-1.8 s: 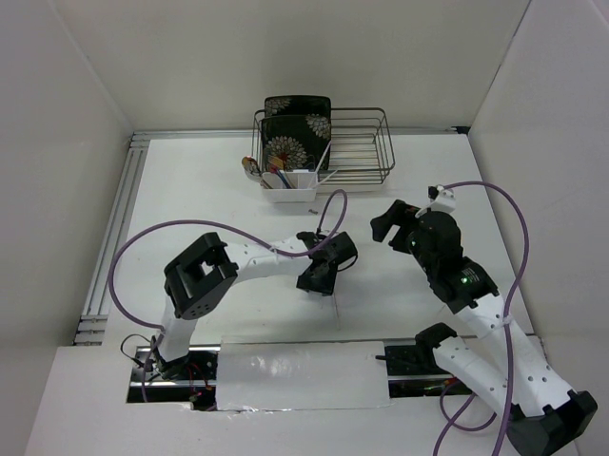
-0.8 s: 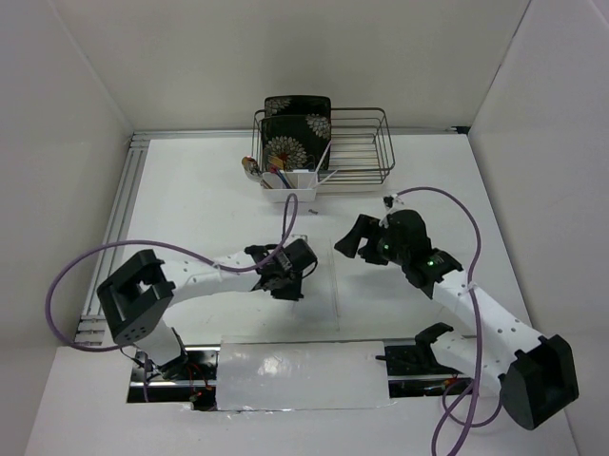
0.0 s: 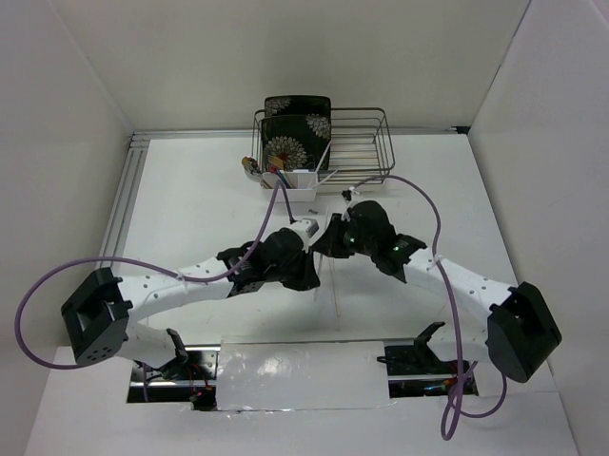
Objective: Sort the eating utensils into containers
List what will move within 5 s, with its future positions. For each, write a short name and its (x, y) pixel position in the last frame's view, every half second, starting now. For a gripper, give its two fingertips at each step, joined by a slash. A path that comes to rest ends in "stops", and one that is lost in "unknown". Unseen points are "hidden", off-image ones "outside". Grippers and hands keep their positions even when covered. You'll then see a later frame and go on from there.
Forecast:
white chopstick: (321, 256) (329, 144) (312, 124) (312, 145) (314, 164) (317, 178) stops
robot's left gripper: (318, 282)/(319, 283) (271, 267)/(294, 269) (254, 259)/(274, 256) (238, 252)/(257, 247) (239, 252)/(258, 249) (235, 254)/(254, 250) (244, 249)/(263, 249) (292, 261)/(316, 264) (308, 288)/(331, 288) stops
robot's right gripper: (314, 246)/(314, 246) (327, 119)/(327, 119) (303, 118)/(303, 118) (299, 127)/(300, 127) (299, 137)/(299, 137) (292, 143)/(305, 136) (300, 82)/(329, 72) (368, 195)/(396, 197) (376, 231)/(401, 237) (372, 234)/(397, 239) (372, 234)/(397, 239)

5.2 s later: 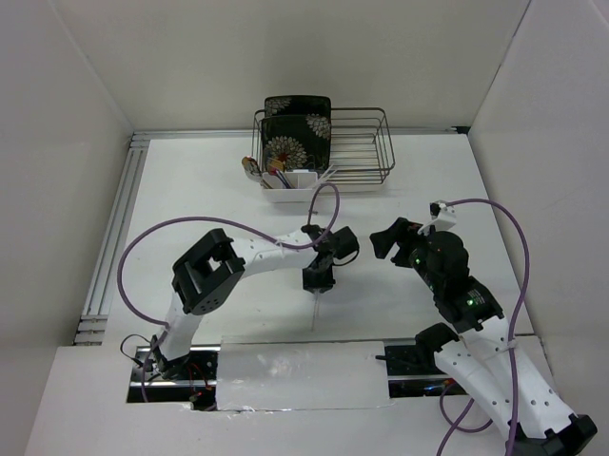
white chopstick: (317, 289) (314, 291) (314, 293) (324, 291) (333, 257) (340, 215) (331, 113) (308, 132) (308, 147) (307, 157) (309, 164)
white chopstick: (319, 277) (315, 280) (317, 282) (327, 280) (336, 246) (344, 204) (339, 100) (311, 122) (310, 138) (308, 150) (310, 157)
robot's left gripper: (312, 291)/(321, 291) (311, 294)/(316, 294) (316, 287)/(319, 288) (326, 285)/(330, 286) (333, 282)/(336, 283) (295, 243)/(315, 246) (263, 260)/(282, 261) (250, 251)/(269, 251) (234, 247)/(253, 246) stops
robot's right gripper: (372, 235)/(397, 240) (364, 240)/(388, 244) (342, 256)/(362, 259) (330, 261)/(349, 262) (334, 255)/(334, 255) (340, 187)/(340, 187) (324, 80)/(324, 80) (303, 109)/(303, 109) (301, 123)/(301, 123) (300, 137)/(300, 137) (297, 142)/(303, 138)

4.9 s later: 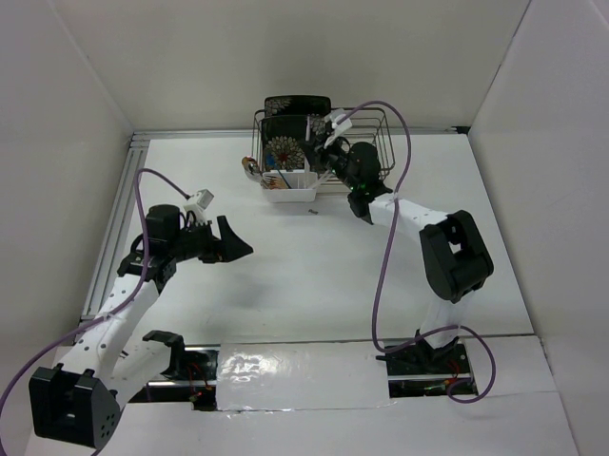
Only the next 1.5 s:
white chopstick: (307, 160) (315, 175) (318, 179) (318, 179)
white chopstick: (308, 153) (315, 167) stops
robot's left gripper: (233, 248)/(252, 248) (231, 236)/(249, 238) (230, 215)/(251, 220) (230, 201)/(252, 203)
robot's right gripper: (299, 141)/(300, 140) (293, 139)/(315, 127) (310, 101)/(341, 88) (339, 173)/(368, 174)

